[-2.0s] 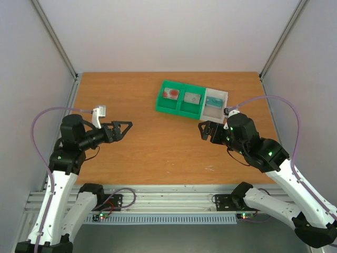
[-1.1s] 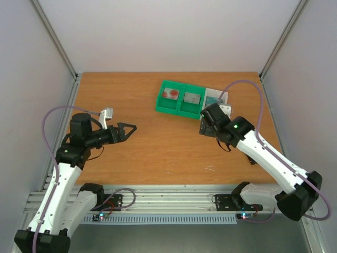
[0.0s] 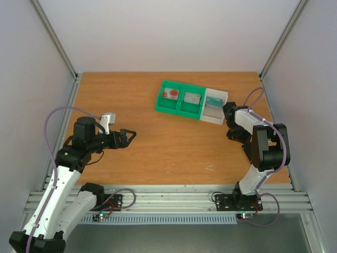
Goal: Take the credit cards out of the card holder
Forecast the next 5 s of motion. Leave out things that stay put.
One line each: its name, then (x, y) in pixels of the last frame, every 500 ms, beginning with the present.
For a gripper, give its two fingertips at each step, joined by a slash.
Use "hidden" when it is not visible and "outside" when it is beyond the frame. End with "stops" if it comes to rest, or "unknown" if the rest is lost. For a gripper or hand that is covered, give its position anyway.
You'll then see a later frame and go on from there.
black card holder: (252, 153) (252, 153) (252, 153) (250, 151) (235, 145) (225, 142) (225, 142) (224, 142) (220, 142) (214, 142) (195, 150)
robot's right gripper: (237, 142)/(248, 142) (240, 144)/(248, 144) (243, 145)/(247, 145) (244, 146)/(244, 146) (222, 142)/(222, 142) (189, 147)/(189, 147) (201, 140)/(208, 138) (222, 136)/(240, 141) (222, 136)/(238, 142) (214, 134)/(224, 136) (191, 138)/(198, 137)

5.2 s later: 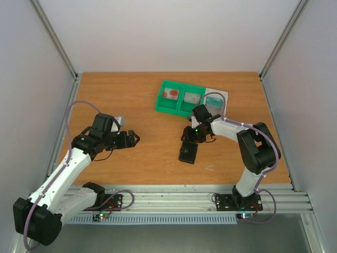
black card holder: (188, 152) (186, 156) (186, 156) (182, 155) (173, 156) (165, 157) (163, 157) (164, 157) (164, 158) stops
robot's left gripper: (124, 142)/(139, 139) (131, 143)/(144, 140) (137, 145)/(148, 143) (139, 145)/(149, 143) (146, 151)/(154, 149) (157, 153)/(164, 152) (159, 154)/(166, 153) (159, 157)/(164, 156) (160, 158)/(160, 158) (158, 159)/(158, 159) (153, 159)/(153, 159)
robot's right gripper: (182, 141)/(188, 139) (183, 143)/(190, 140) (187, 154)/(193, 153) (187, 156)/(188, 156) (179, 156)/(179, 156) (167, 156)/(167, 156) (167, 155)/(167, 155) (166, 155)/(166, 155) (166, 157)/(167, 157) (167, 157)/(167, 157) (171, 160)/(172, 160)

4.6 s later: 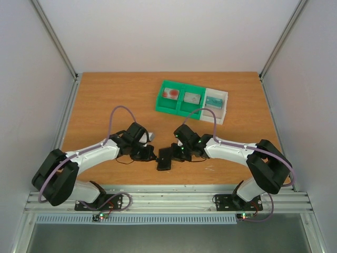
black card holder: (164, 159) (165, 160) (166, 161) (165, 161) (171, 161) (173, 161) (173, 162) (171, 162) (168, 163) stops
robot's left gripper: (156, 159)/(156, 159) (154, 158)/(154, 158) (157, 158)/(157, 158) (157, 157)/(157, 157) (157, 157)/(157, 157) (157, 157)/(157, 157) (153, 157)/(153, 157) (147, 160)/(151, 160) (149, 160)/(153, 160) stops
robot's right gripper: (169, 158)/(169, 158) (172, 161)/(175, 160) (167, 161)/(176, 157) (162, 160)/(173, 156) (169, 161)/(177, 158) (181, 159)/(185, 157) (181, 159)/(185, 157) (178, 161)/(182, 159) (175, 161)/(179, 159) (166, 160)/(171, 158) (175, 161)/(180, 159)

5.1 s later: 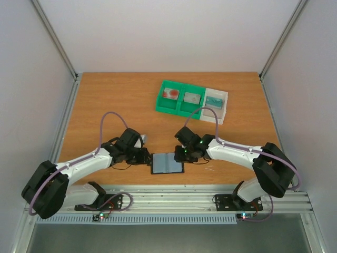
robot's left gripper: (150, 160)/(153, 160) (147, 161)/(151, 161) (151, 163)/(155, 161) (152, 158)/(159, 156) (154, 155)/(160, 153) (154, 155)/(161, 153) (154, 155)/(161, 153) (156, 155)/(160, 154) (159, 154)/(159, 154) (160, 153)/(160, 153) (164, 155)/(166, 154)
robot's right gripper: (175, 160)/(179, 158) (159, 164)/(164, 161) (162, 164)/(165, 163) (162, 164)/(164, 163) (162, 164)/(164, 163) (162, 164)/(164, 163) (162, 164)/(164, 163) (162, 164)/(164, 163) (162, 164)/(165, 162) (167, 164)/(170, 162) (170, 165)/(172, 164)

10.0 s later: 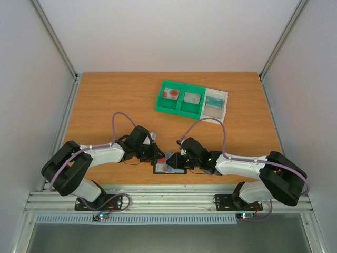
teal credit card: hidden hidden hidden hidden hidden (174, 163) (174, 163) (174, 163) (174, 162) (167, 159) (161, 153)
robot's left gripper: (162, 158)/(165, 157) (163, 158)/(165, 157) (163, 158)/(165, 157) (163, 158)/(165, 157) (166, 158)/(169, 157) (168, 159)/(171, 158) (167, 159)/(170, 158) (169, 160)/(171, 159) (170, 159)/(170, 159) (163, 157)/(163, 157) (156, 150)/(156, 150)
robot's right gripper: (167, 163)/(169, 162) (168, 163)/(170, 162) (173, 165)/(177, 163) (177, 164)/(181, 162) (183, 158)/(188, 156) (180, 158)/(184, 156) (176, 161)/(178, 160) (178, 164)/(179, 163) (177, 164)/(179, 163) (177, 164)/(179, 163) (171, 159)/(176, 157)

